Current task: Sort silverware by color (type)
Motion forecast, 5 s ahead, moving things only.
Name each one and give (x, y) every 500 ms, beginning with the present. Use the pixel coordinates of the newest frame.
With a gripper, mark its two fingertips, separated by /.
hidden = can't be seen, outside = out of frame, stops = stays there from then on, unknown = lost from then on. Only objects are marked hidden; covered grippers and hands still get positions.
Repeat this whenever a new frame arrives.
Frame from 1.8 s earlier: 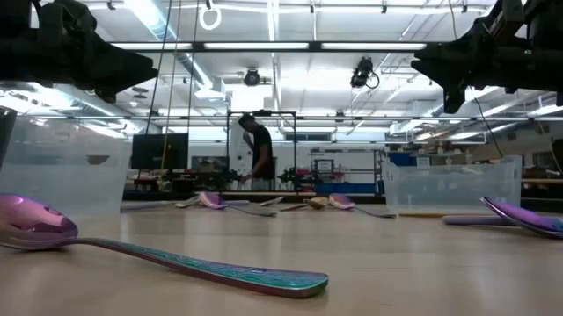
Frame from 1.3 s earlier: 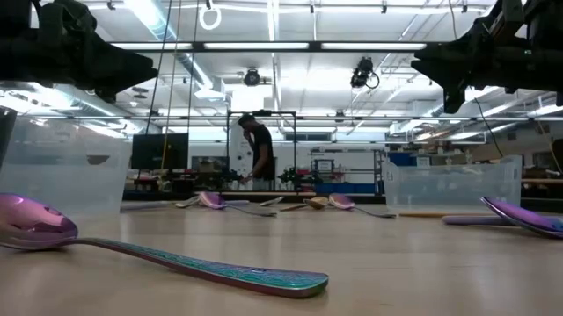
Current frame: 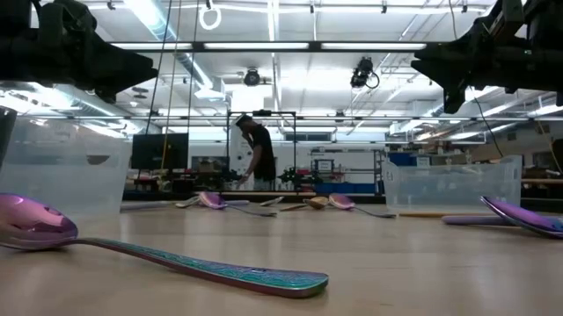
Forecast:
robot's left gripper: (156, 73)/(151, 62) (154, 43)/(148, 24) (149, 30)/(138, 9) (175, 59)/(170, 42) (186, 49)/(184, 33) (179, 63)/(176, 48) (169, 89)/(171, 79) (176, 75)/(177, 65) (188, 48)/(189, 39) stops
robot's right gripper: (413, 56)/(409, 65) (411, 56)/(408, 64) (412, 42)/(410, 52) (364, 36)/(364, 43) (326, 56)/(327, 63) (310, 91)/(313, 95) (274, 125)/(278, 127) (306, 149)/(309, 150) (381, 166)/(382, 168) (452, 191)/(451, 190) (515, 206)/(510, 202)

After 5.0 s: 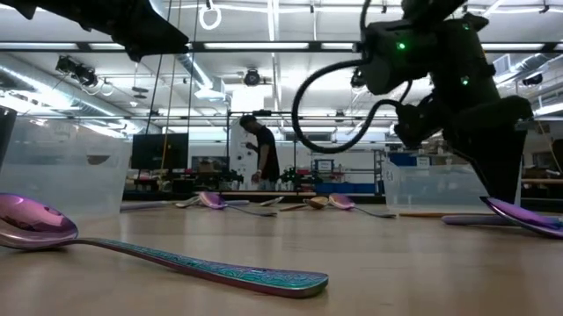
gold spoon: (491, 213) (491, 213) (491, 213) (491, 213) (491, 213) (483, 207) (453, 184) (413, 151) (393, 127) (398, 110) (419, 95)
robot's right gripper: (515, 206)/(510, 202) (511, 200)/(513, 199) (511, 219)/(513, 216) (512, 229)/(515, 228) (516, 231)/(516, 230) (503, 222)/(503, 221) (450, 187)/(450, 187) (408, 152)/(408, 152) (396, 126)/(396, 126) (405, 112)/(405, 113) (424, 98)/(425, 98)

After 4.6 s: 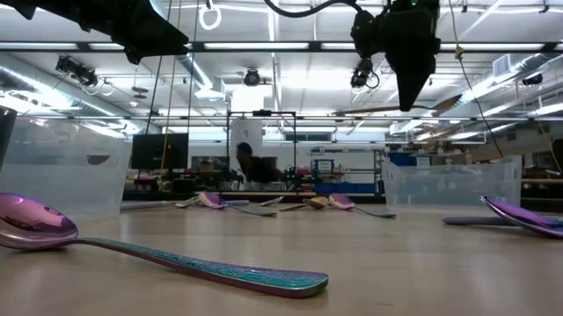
gold spoon: (400, 107) (423, 92) (432, 99) (441, 106) (453, 128) (458, 155) (459, 176) (459, 191) (458, 198) stops
robot's right gripper: (407, 110)/(407, 110) (426, 95)/(426, 95) (434, 84)/(434, 84) (436, 88)/(437, 88) (459, 132)/(459, 132) (459, 159)/(460, 159) (460, 178)/(461, 178) (456, 194)/(456, 194) (456, 209)/(457, 209) (456, 209)/(460, 209) (448, 204)/(457, 204)

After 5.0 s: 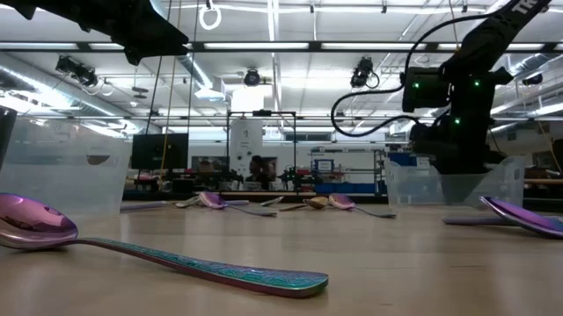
robot's left gripper: (187, 51)/(188, 41) (187, 52)/(188, 42) (187, 52)/(188, 42) (187, 53)/(187, 43) (184, 69)/(185, 58) (186, 133)/(190, 128) (178, 158)/(183, 155) (162, 188)/(168, 189) (165, 204)/(171, 205) (167, 209)/(168, 209) (161, 205)/(162, 206)
robot's right gripper: (448, 204)/(457, 204) (440, 185)/(448, 185) (407, 149)/(415, 152) (401, 136)/(409, 141) (388, 137)/(395, 143) (330, 142)/(333, 146) (302, 173)/(307, 174) (300, 174)/(305, 174) (299, 172)/(303, 173) stops

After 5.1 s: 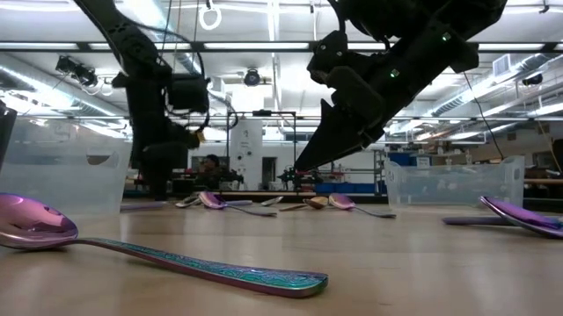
gold spoon: (154, 199) (178, 165) (208, 143) (240, 114) (261, 82) (278, 47) (298, 26) (299, 27) (304, 28) (309, 29) (317, 35)
robot's left gripper: (163, 199)/(164, 199) (189, 165)/(189, 165) (218, 144)/(218, 144) (243, 115)/(242, 116) (262, 79)/(261, 81) (282, 41)/(281, 43) (297, 25)/(296, 28) (300, 27)/(299, 30) (310, 13)/(309, 16) (309, 12)/(308, 15) (311, 11)/(306, 25)
robot's right gripper: (298, 169)/(302, 170) (307, 177)/(310, 176) (335, 122)/(338, 127) (336, 98)/(339, 108) (313, 84)/(318, 98) (297, 52)/(301, 71) (292, 33)/(294, 53) (289, 27)/(292, 48) (286, 8)/(287, 28) (286, 15)/(287, 25) (287, 20)/(287, 24)

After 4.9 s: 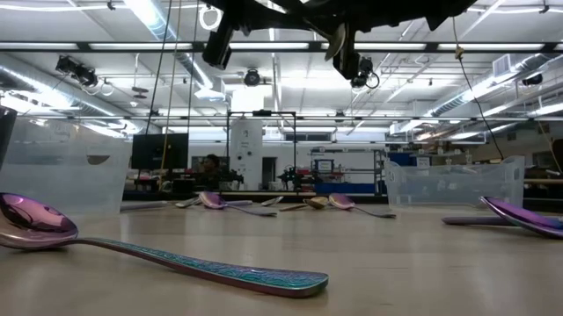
gold spoon: (313, 30) (332, 55) (350, 80) (384, 101) (417, 123) (440, 143) (447, 161) (454, 182) (454, 193) (454, 200) (454, 200)
robot's left gripper: (311, 14)/(307, 24) (306, 3)/(300, 21) (297, 25)/(292, 32) (282, 42)/(271, 39) (245, 27)/(233, 22) (227, 43)/(218, 39) (208, 40)/(199, 36) (193, 53)/(184, 48) (192, 62)/(185, 56) (194, 71)/(187, 65) (195, 97)/(192, 93)
robot's right gripper: (287, 20)/(287, 23) (296, 48)/(297, 52) (317, 67)/(318, 71) (376, 108)/(377, 109) (398, 129)/(399, 129) (418, 138)/(419, 138) (433, 163)/(434, 163) (433, 185)/(435, 185) (432, 192)/(435, 191) (429, 183)/(433, 183) (388, 139)/(391, 140)

